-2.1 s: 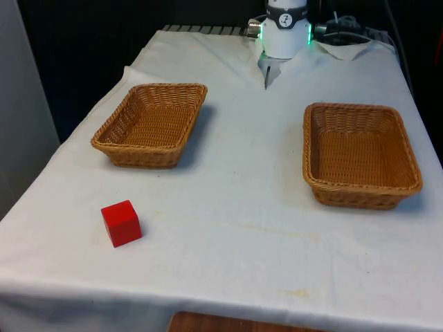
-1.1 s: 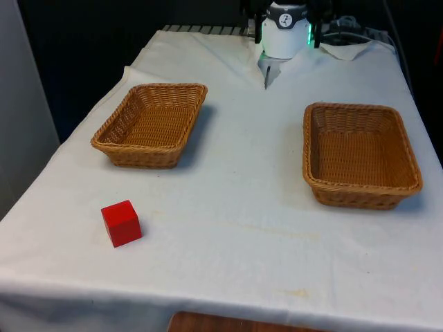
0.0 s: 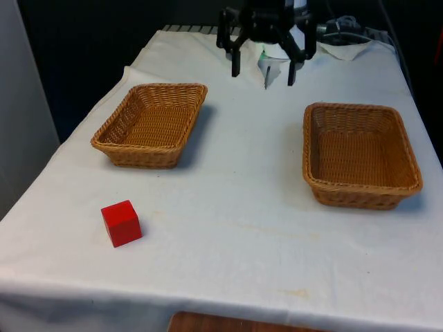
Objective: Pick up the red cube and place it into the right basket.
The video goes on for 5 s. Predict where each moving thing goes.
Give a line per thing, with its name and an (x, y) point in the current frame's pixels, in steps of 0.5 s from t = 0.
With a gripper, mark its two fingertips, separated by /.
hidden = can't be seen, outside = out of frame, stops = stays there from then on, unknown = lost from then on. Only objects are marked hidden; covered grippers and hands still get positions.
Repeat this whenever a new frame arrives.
black two-finger gripper: (235, 76)/(291, 85) (215, 92)/(268, 102) (194, 107)/(244, 120) (173, 109)/(222, 123) (154, 120)/(201, 136) (143, 145)/(187, 162) (136, 166)/(177, 183) (132, 179)/(171, 199) (129, 191)/(165, 214) (126, 198)/(160, 225) (123, 200)/(154, 228)

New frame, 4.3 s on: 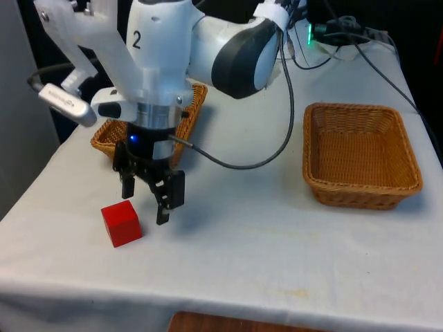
red cube: (122, 223) (122, 223) (122, 223) (122, 223) (122, 223) (122, 223) (122, 223) (121, 223) (117, 218) (119, 206) (133, 197)
black two-finger gripper: (127, 198)/(162, 223) (124, 199)/(156, 226) (122, 200)/(153, 229) (122, 201)/(152, 230) (119, 201)/(149, 230) (113, 202)/(143, 231) (108, 203)/(138, 233) (105, 206)/(130, 233) (106, 202)/(125, 228) (110, 191)/(127, 216) (124, 182)/(141, 207)

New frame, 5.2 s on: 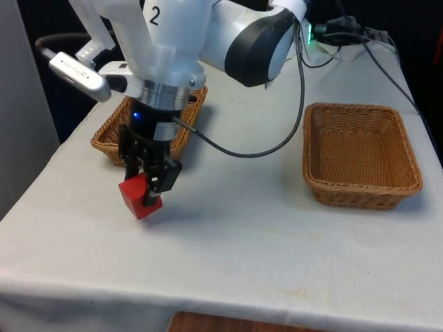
red cube: (141, 196) (158, 195) (169, 187) (168, 173) (162, 163) (159, 148) (158, 129) (161, 111) (162, 106) (161, 105) (162, 101)
black two-finger gripper: (132, 181)/(148, 205) (149, 179)/(166, 203) (158, 172)/(177, 196) (157, 157)/(176, 181) (150, 147)/(171, 170) (147, 132)/(169, 155) (145, 113)/(170, 137) (148, 95)/(173, 118) (149, 91)/(174, 113) (149, 89)/(174, 111) (150, 86)/(174, 108)

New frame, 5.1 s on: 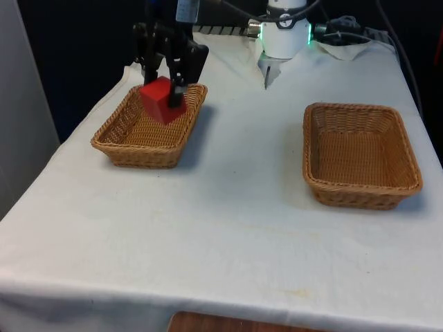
red cube: (163, 100) (165, 97) (174, 93) (190, 84) (197, 66) (195, 55) (199, 56) (208, 62) (219, 72) (219, 79) (203, 82)
black two-finger gripper: (150, 85)/(174, 107) (153, 81)/(177, 103) (161, 77)/(186, 99) (176, 69)/(201, 89) (183, 53)/(209, 71) (180, 42)/(209, 58) (183, 44)/(214, 59) (191, 50)/(223, 64) (203, 62)/(233, 74) (204, 70)/(232, 80) (190, 72)/(216, 84)

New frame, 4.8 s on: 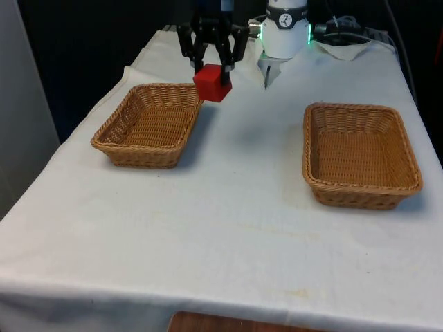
red cube: (213, 83) (190, 81) (174, 84) (172, 89) (169, 94) (168, 102) (168, 110) (167, 114) stops
black two-finger gripper: (199, 73)/(225, 85) (177, 71)/(201, 83) (163, 75)/(186, 87) (161, 80)/(182, 93) (159, 85)/(179, 99) (156, 87)/(180, 100) (152, 89)/(182, 102) (150, 86)/(184, 98) (149, 77)/(187, 90) (150, 74)/(191, 86) (156, 75)/(199, 85)

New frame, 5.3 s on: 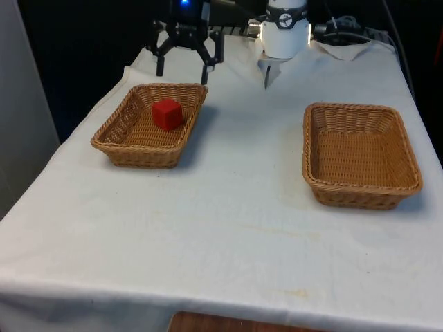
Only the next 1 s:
black two-finger gripper: (159, 76)/(204, 85) (176, 76)/(223, 83) (192, 75)/(242, 81)

